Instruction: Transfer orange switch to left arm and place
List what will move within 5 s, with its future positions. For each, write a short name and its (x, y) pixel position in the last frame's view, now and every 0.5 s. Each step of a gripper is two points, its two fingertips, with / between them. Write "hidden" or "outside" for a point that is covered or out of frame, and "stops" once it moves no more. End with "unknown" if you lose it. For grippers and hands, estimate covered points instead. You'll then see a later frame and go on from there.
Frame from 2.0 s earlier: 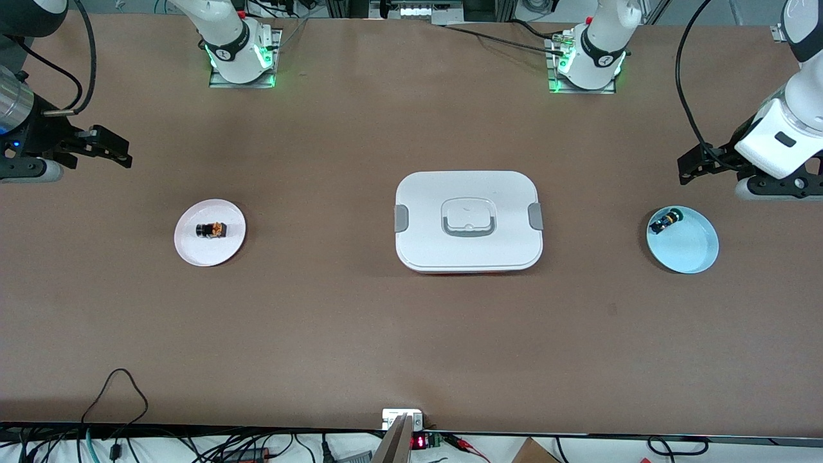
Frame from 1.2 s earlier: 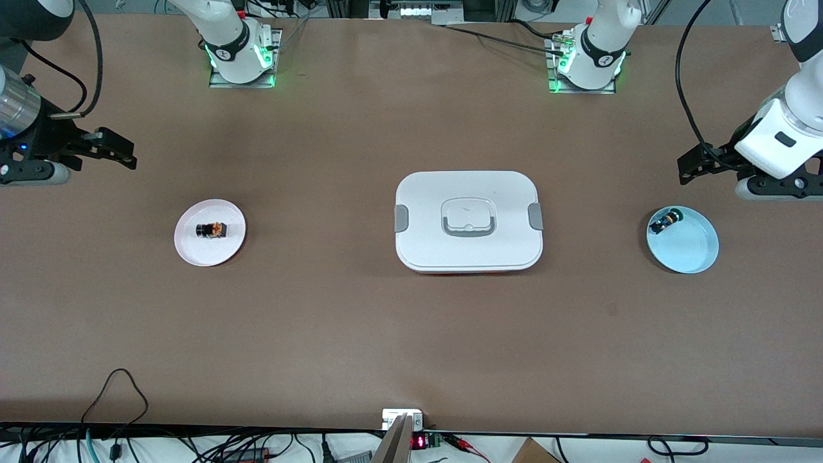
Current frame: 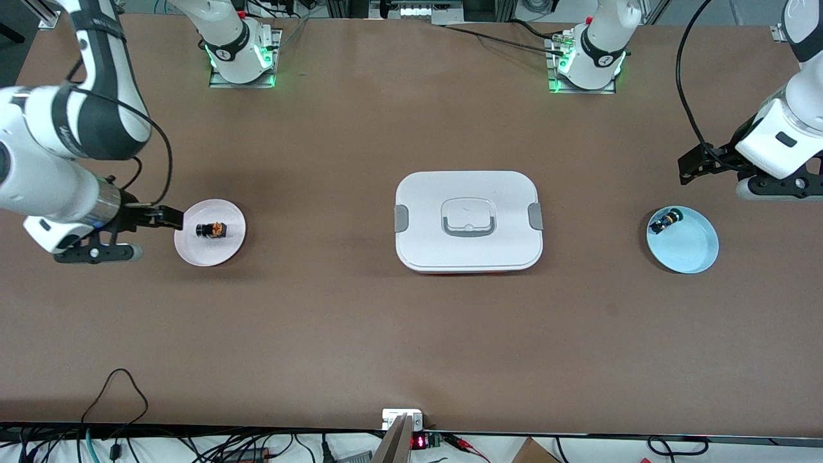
orange and black switch: (211, 230) (211, 230) (211, 230) (211, 230) (211, 230) (211, 230) (211, 230) (212, 225) (218, 219) (225, 223) (233, 228)
robot's right gripper: (138, 227)/(180, 226) (169, 227)/(207, 226) (180, 236)/(216, 235) (185, 237)/(220, 235) (187, 235)/(222, 232) (191, 231)/(224, 228) (198, 230)/(223, 228) (197, 227)/(223, 224) (201, 220)/(227, 214) (193, 232)/(219, 219) (225, 238)/(245, 214)

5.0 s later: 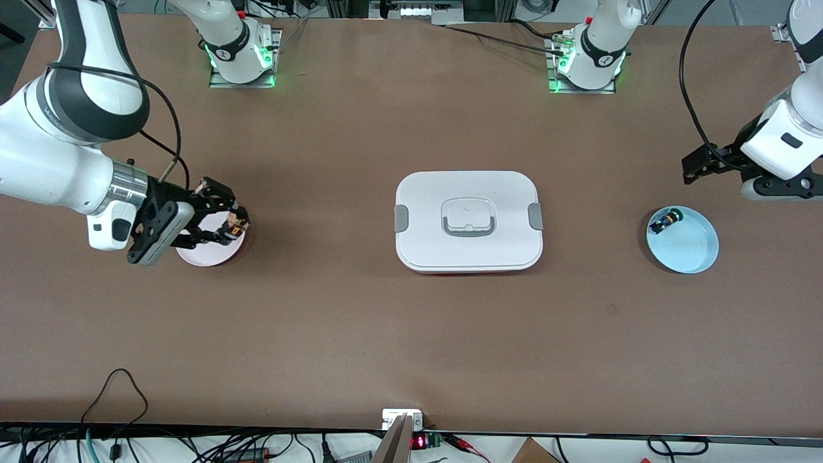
orange and black switch: (233, 228) (295, 206) (370, 167) (410, 164) (436, 167) (441, 165) (445, 161) (448, 161) (450, 162) (465, 170) (513, 190)
robot's left gripper: (686, 179)/(739, 178) (662, 161)/(709, 162) (594, 154)/(619, 160) (538, 162)/(542, 164) (487, 154)/(486, 159) (449, 163)/(450, 172) (431, 164)/(432, 168) (432, 163)/(433, 168) (434, 165)/(434, 170) (447, 171)/(450, 177) (499, 183)/(510, 192)
robot's right gripper: (225, 238)/(245, 214) (292, 222)/(303, 188) (374, 184)/(375, 144) (438, 165)/(434, 126) (438, 189)/(440, 151) (445, 184)/(446, 146) (449, 181)/(450, 143) (449, 181)/(451, 142) (443, 185)/(446, 134) (390, 216)/(398, 166) (343, 225)/(355, 179)

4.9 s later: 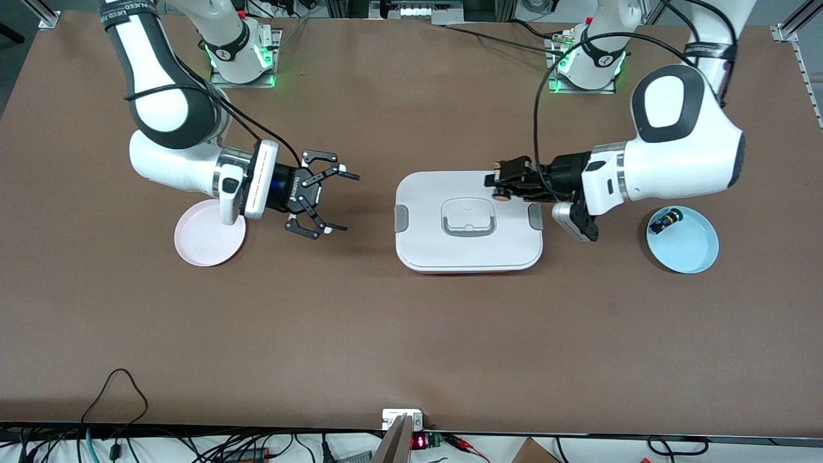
orange and black switch: (502, 188) (571, 202) hidden hidden (685, 242) stops
robot's left gripper: (488, 181)/(498, 190) (564, 200)/(579, 210) (634, 220)/(645, 235) (690, 240)/(694, 256) (688, 238)/(690, 252) (679, 237)/(682, 252) (689, 228)/(695, 261) (710, 205)/(716, 245) (708, 187)/(740, 223) (667, 187)/(717, 200) (658, 184)/(706, 185)
robot's right gripper: (347, 226)/(358, 180) (333, 209)/(347, 167) (282, 176)/(305, 149) (163, 169)/(208, 155) (77, 178)/(128, 172) (88, 177)/(136, 172) (82, 163)/(132, 160) (69, 167)/(120, 160) (75, 169)/(126, 164) (85, 171)/(136, 165) (86, 170)/(137, 166)

